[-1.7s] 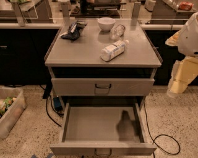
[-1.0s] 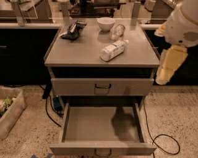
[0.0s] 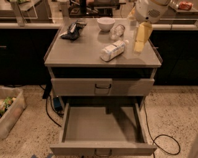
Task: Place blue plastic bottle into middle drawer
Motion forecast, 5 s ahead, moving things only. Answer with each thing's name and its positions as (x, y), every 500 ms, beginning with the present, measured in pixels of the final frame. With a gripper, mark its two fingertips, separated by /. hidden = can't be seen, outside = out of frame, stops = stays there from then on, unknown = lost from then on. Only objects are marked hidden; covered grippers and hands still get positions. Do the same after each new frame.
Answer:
robot gripper with yellow fingers: (137, 53)/(127, 18) (133, 53)/(125, 18) (129, 56)/(121, 23) (125, 61)/(117, 30) (121, 65)/(113, 37) (122, 68)/(115, 41) (122, 66)/(114, 39) (120, 65)/(113, 38) (118, 65)/(111, 41) (116, 63)/(111, 47) (115, 62)/(112, 49)

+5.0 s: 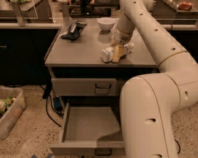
plastic bottle with blue and white label: (116, 53) (116, 53) (125, 49) (134, 50) (135, 61) (134, 71) (132, 81) (130, 88) (128, 89) (114, 105) (110, 111)
robot gripper with yellow fingers: (115, 62)/(112, 49) (115, 61)/(112, 50) (123, 58)/(121, 45) (133, 59)/(129, 45) (135, 72)/(129, 55) (132, 82)/(127, 65) (130, 92)/(126, 76) (128, 99)/(124, 83) (126, 101)/(121, 85) (112, 115)/(110, 100) (108, 120)/(106, 106)

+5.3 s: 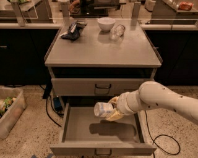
plastic bottle with blue and white label: (110, 110) (105, 114) (101, 118) (103, 120) (106, 120) (107, 119) (110, 118) (113, 119) (114, 120) (115, 123) (117, 126)
robot gripper with yellow fingers: (108, 120)/(107, 105) (102, 123)/(102, 109) (97, 127)/(97, 113) (99, 127)/(99, 114) (101, 127)/(102, 114) (102, 127)/(104, 114) (105, 125)/(109, 113) (108, 125)/(112, 114) (109, 125)/(113, 114) (110, 129)/(114, 118) (111, 131)/(115, 121)

